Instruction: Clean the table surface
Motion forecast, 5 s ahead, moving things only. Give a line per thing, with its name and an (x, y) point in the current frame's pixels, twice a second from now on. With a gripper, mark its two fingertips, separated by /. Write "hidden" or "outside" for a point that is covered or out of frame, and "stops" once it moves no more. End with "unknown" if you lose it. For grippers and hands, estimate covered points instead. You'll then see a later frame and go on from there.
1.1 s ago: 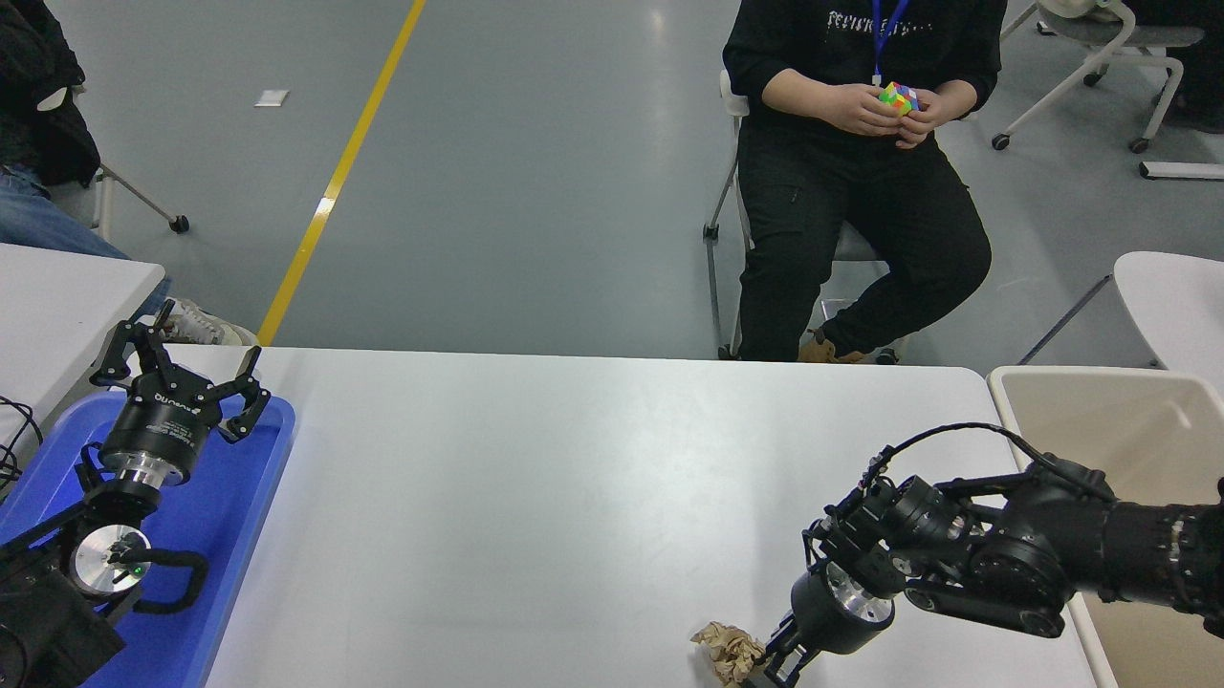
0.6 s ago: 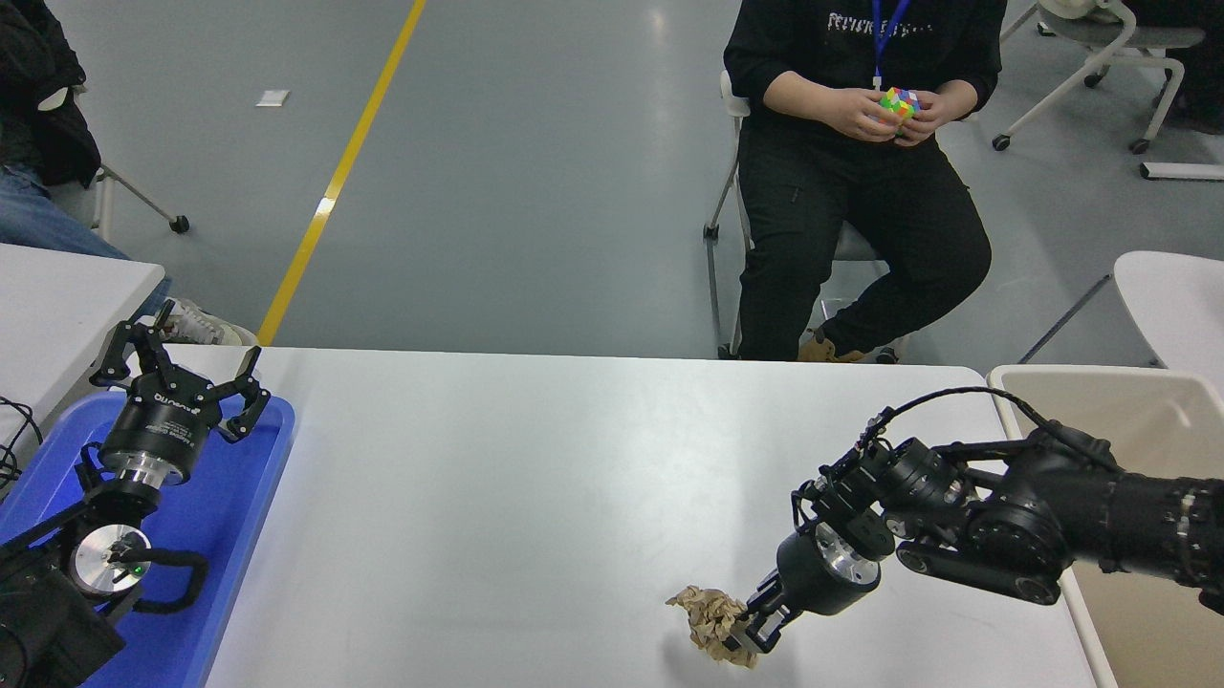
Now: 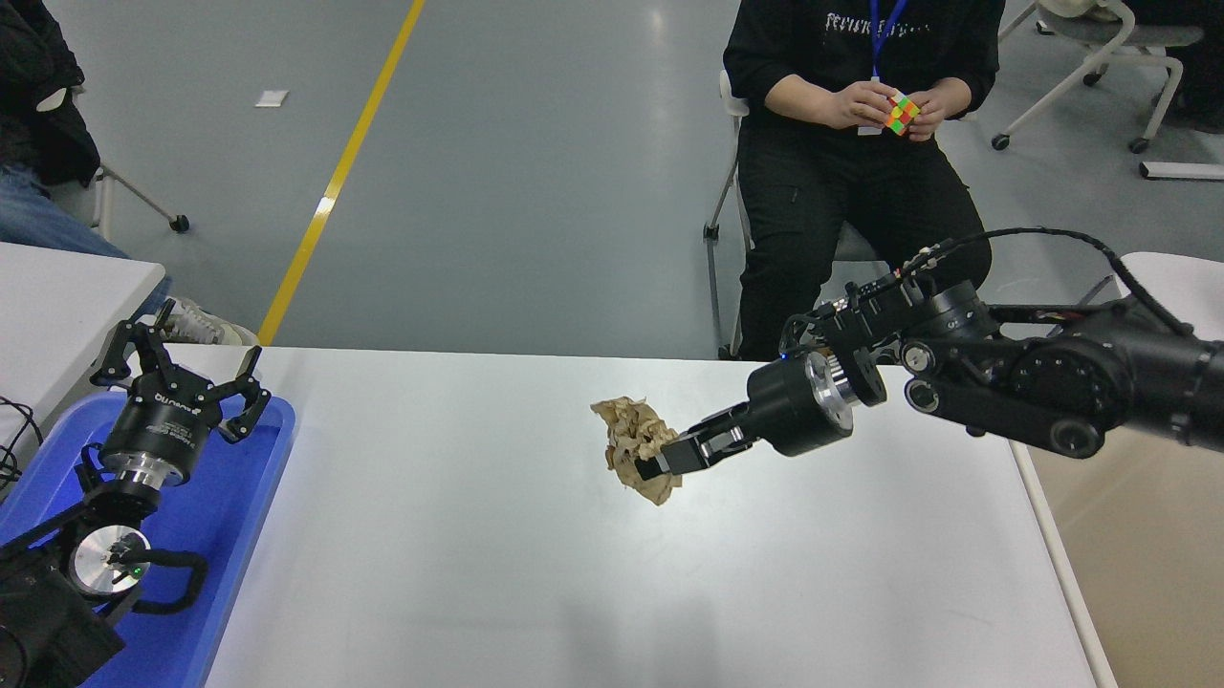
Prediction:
crumpled brown paper: (637, 449) (678, 309) (907, 205) (1108, 256) (1217, 371) hidden (1211, 478) (1201, 493) (1184, 513) (1174, 523) hidden
right gripper: (641, 468)/(639, 453) (673, 332)/(677, 319) (888, 226)/(913, 203) (1083, 275)/(1116, 254) outside outside (1180, 453)/(1220, 478) (1164, 471)/(1207, 494) (1139, 495)/(1184, 516) (1131, 504)/(1175, 526) (1147, 476)/(1186, 502)

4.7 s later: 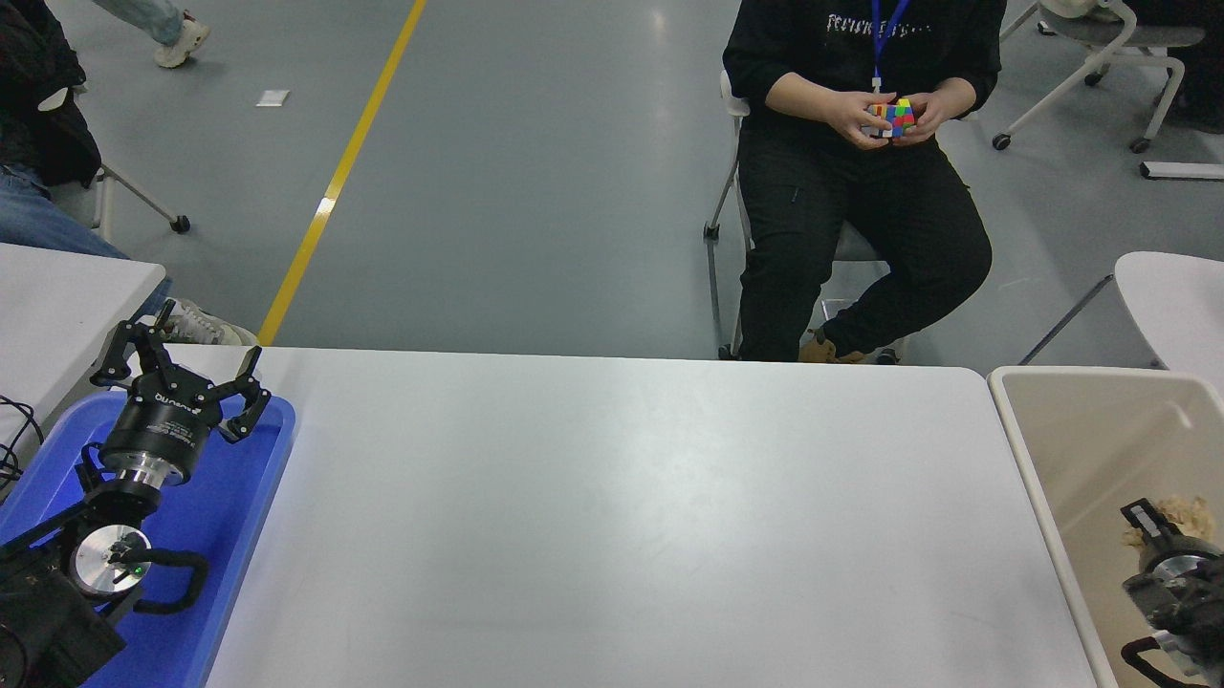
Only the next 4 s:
right gripper: (1132, 505)/(1176, 527) (1159, 454)/(1193, 480) outside outside outside (1141, 210)/(1204, 162) (1068, 286)/(1156, 220) (1040, 320)/(1123, 260) (1029, 333)/(1109, 275)

